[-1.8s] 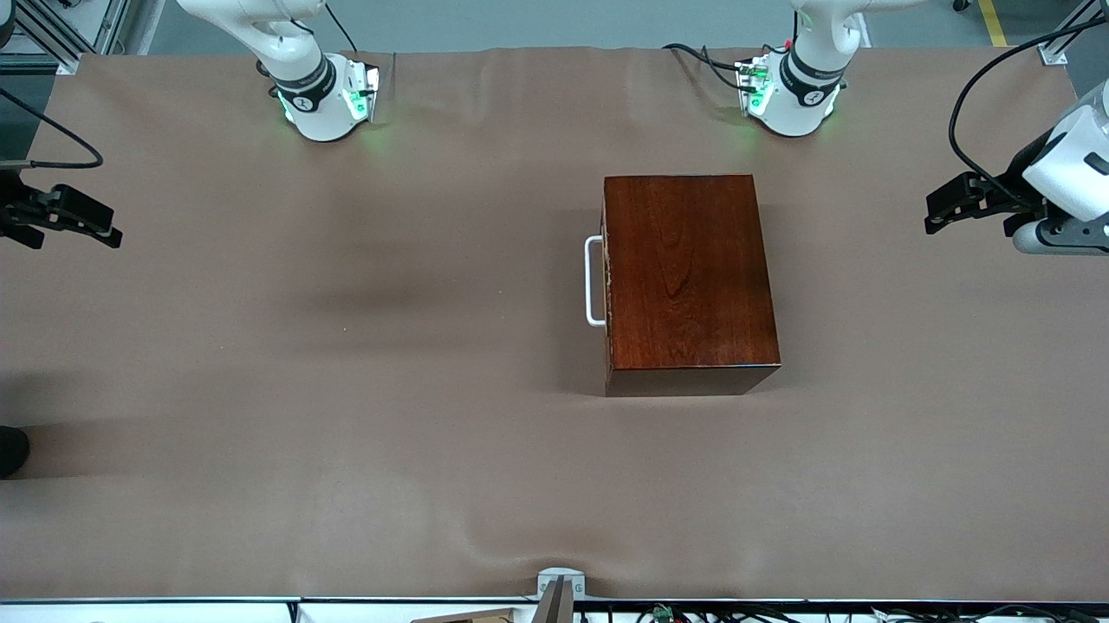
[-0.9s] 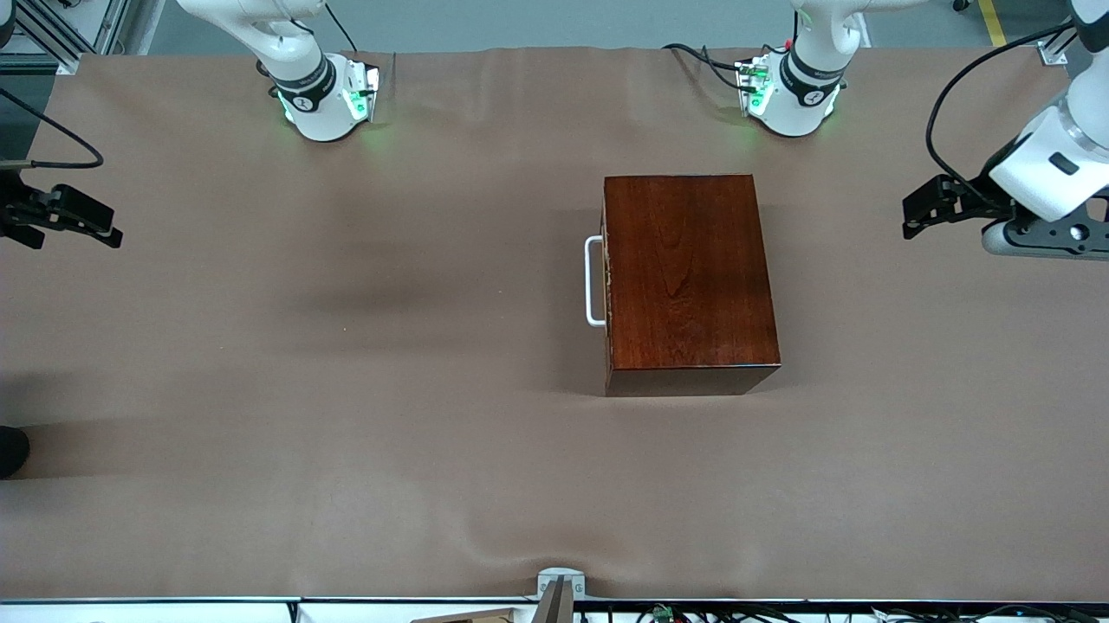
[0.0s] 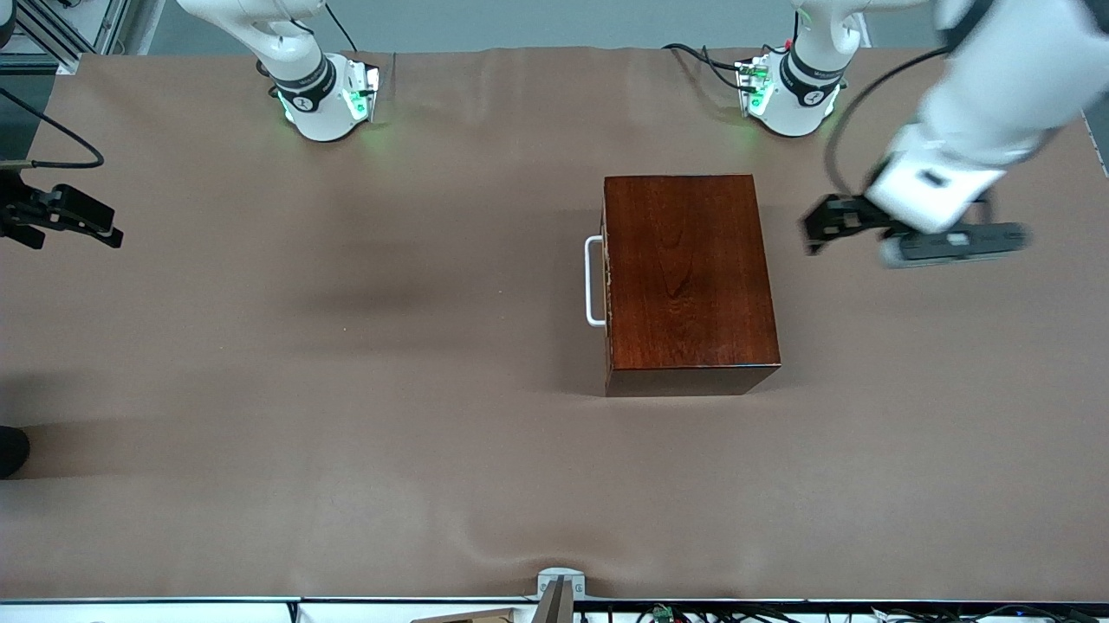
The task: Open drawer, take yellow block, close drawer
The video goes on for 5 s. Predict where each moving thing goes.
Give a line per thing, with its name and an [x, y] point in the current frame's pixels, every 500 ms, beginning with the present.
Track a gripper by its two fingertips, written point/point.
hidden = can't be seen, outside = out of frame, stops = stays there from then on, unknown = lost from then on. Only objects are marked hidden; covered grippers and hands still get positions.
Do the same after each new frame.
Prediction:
robot's left gripper: [806, 250]/[874, 244] [641, 247]/[704, 234] [583, 229]/[645, 223] [538, 246]/[596, 234] [517, 257]/[570, 237] [516, 253]/[570, 242] [522, 265]/[573, 259] [536, 272]/[585, 264] stops

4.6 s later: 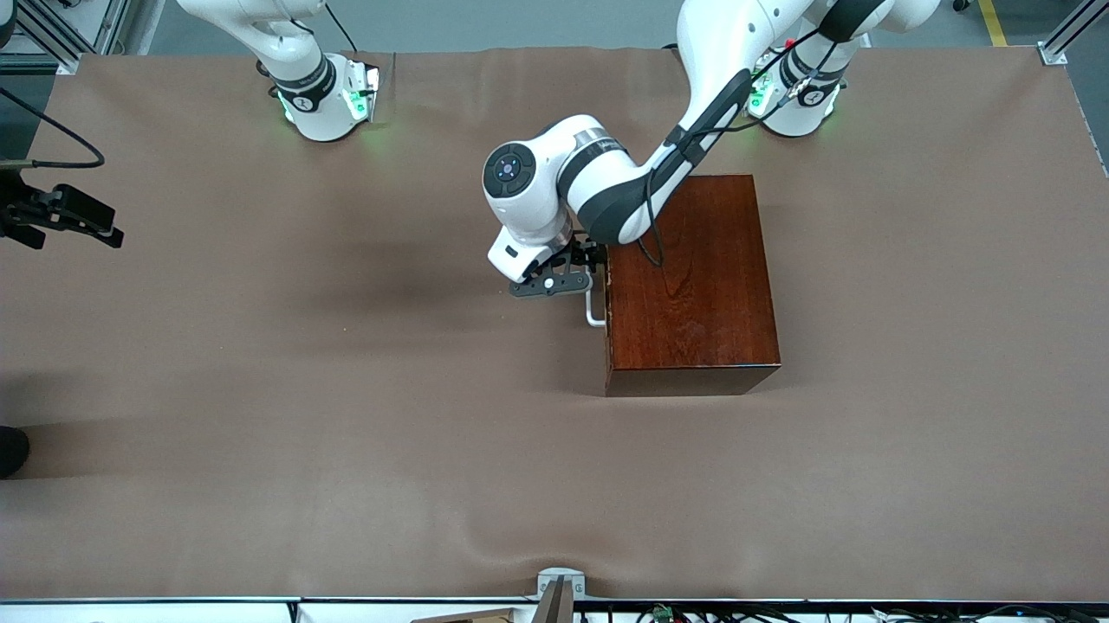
wooden drawer with white handle: [672, 284] [672, 284] [669, 284] [655, 284] [641, 284] [628, 284] [615, 285] [602, 286] [589, 286] stops
yellow block: hidden hidden hidden hidden [617, 320] [604, 321] [591, 321] [577, 322] [563, 324] stops
robot's left gripper: [543, 273]/[590, 267] [543, 276]/[590, 270] [538, 279]/[585, 274] [523, 283]/[570, 278] [510, 280]/[558, 277] [493, 280]/[542, 277] [482, 277]/[531, 277] [470, 276]/[519, 277] [448, 277]/[498, 281] [441, 279]/[492, 282] [455, 312]/[511, 308]

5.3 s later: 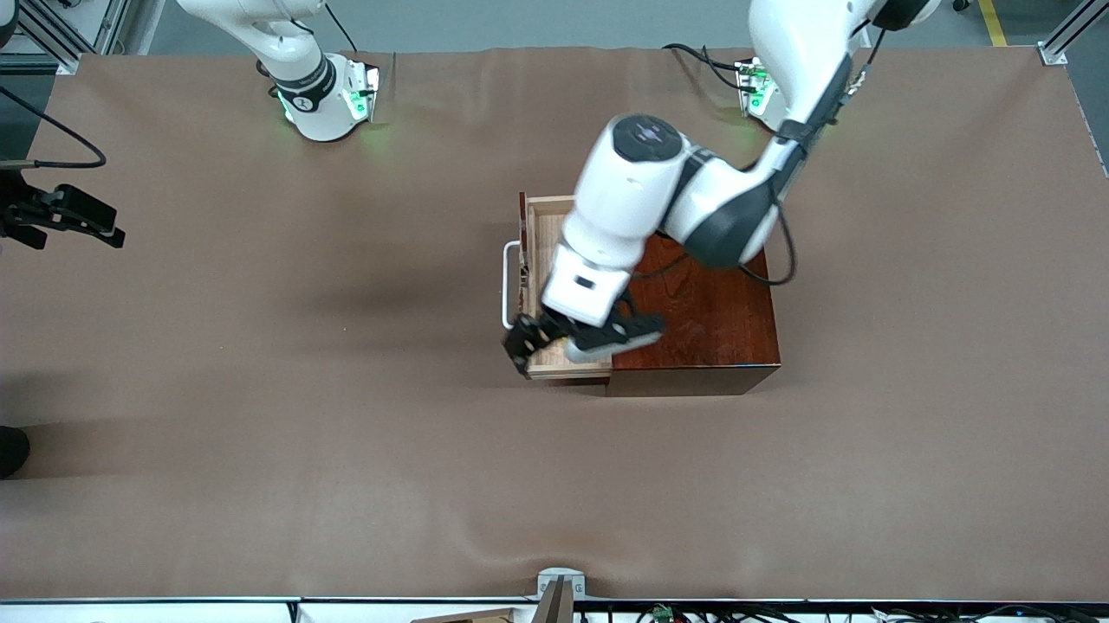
robot's left gripper: [519, 369]/[573, 354] [596, 416]/[647, 398] [694, 461]/[746, 446] [772, 478]/[825, 470] [825, 514]/[878, 512] [850, 518]/[907, 521] [841, 518]/[898, 522] [828, 487]/[882, 491] [828, 428]/[882, 432] [833, 345]/[890, 349] [846, 292]/[905, 293]
robot's right gripper: [46, 242]/[119, 241] [85, 244]/[155, 246] [195, 235]/[257, 252] [284, 243]/[338, 271] [404, 238]/[441, 280] [508, 229]/[531, 277] [560, 243]/[574, 291] [559, 272]/[574, 317] [559, 288]/[579, 331] [552, 298]/[575, 338] [553, 305]/[572, 336]

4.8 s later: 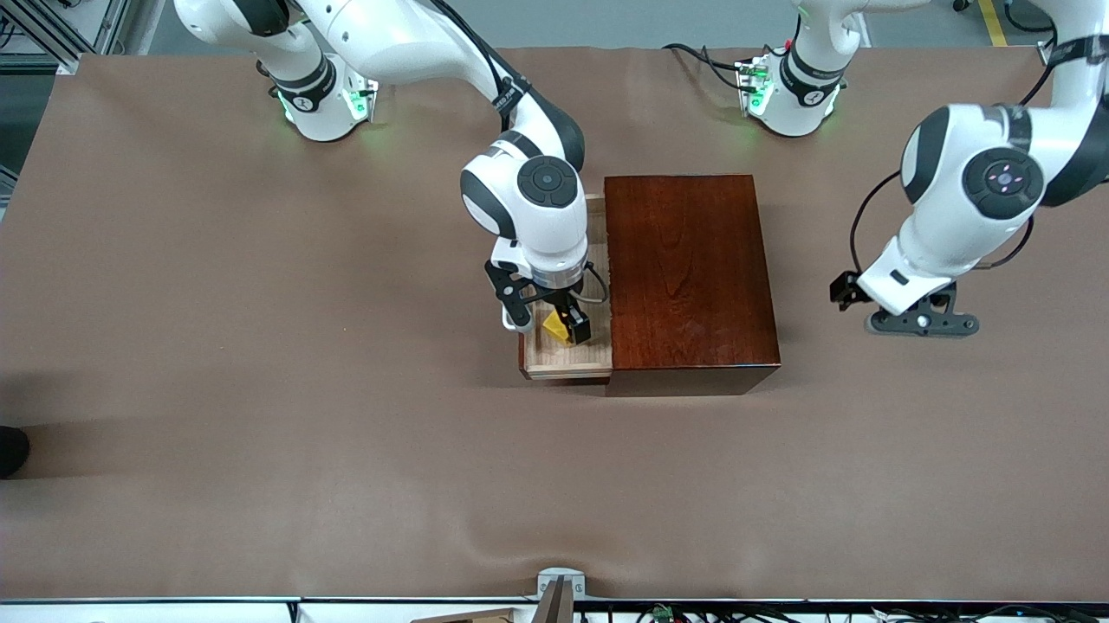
yellow block: [563, 324] [556, 324] [538, 287] [446, 294] [303, 308] [233, 320] [224, 343] [235, 350] [250, 348] stops
robot's left gripper: [843, 306]/[902, 309] [850, 286]/[911, 286] [876, 278]/[943, 278] [888, 263]/[958, 263] [898, 247]/[971, 248] [907, 256]/[977, 254] [920, 256]/[990, 253] [930, 240]/[1002, 237] [927, 238]/[997, 235] stops
robot's right gripper: [551, 300]/[574, 338] [556, 310]/[571, 333] [544, 271]/[558, 298] [443, 272]/[466, 298] [290, 285]/[321, 302] [213, 311]/[244, 318] [200, 336]/[228, 337] [219, 344]/[246, 345] [234, 342]/[259, 343] [221, 348]/[261, 349] [162, 345]/[212, 347]

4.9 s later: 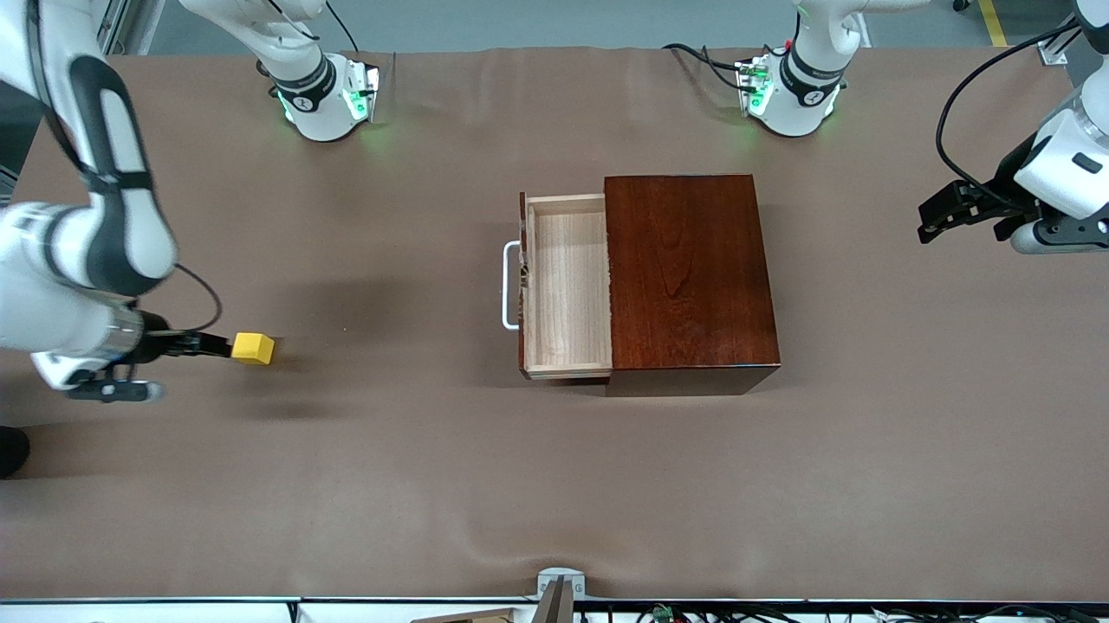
robot's left gripper: [923, 238]/[993, 235] [920, 245]/[989, 242] [894, 259]/[962, 258] [746, 270]/[808, 261] [634, 263]/[687, 240] [561, 261]/[603, 229] [518, 278]/[547, 238] [499, 288]/[510, 242] [504, 295]/[506, 250] [510, 299]/[511, 253] [522, 300]/[521, 254]
robot's right gripper: [176, 349]/[224, 351] [112, 308]/[169, 312] [69, 236]/[137, 241] [66, 237]/[135, 240] [61, 239]/[131, 241] [54, 239]/[125, 241] stops

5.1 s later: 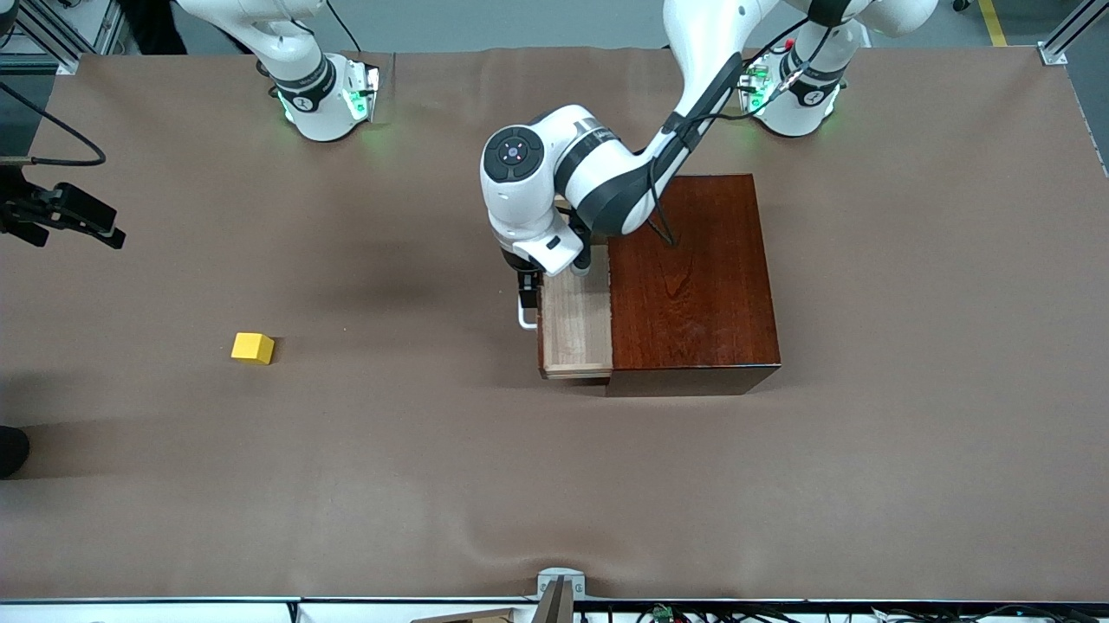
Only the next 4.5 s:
wooden drawer with white handle: [607, 286] [634, 285] [658, 284] [664, 284] stops
robot's left gripper: [529, 299]/[528, 253] [554, 299]/[552, 253] [586, 308]/[582, 262] [603, 319]/[600, 273] [603, 318]/[600, 272] [608, 322]/[602, 274] [718, 355]/[698, 298] [878, 402]/[852, 338] [935, 388]/[920, 323] [979, 352]/[982, 290]

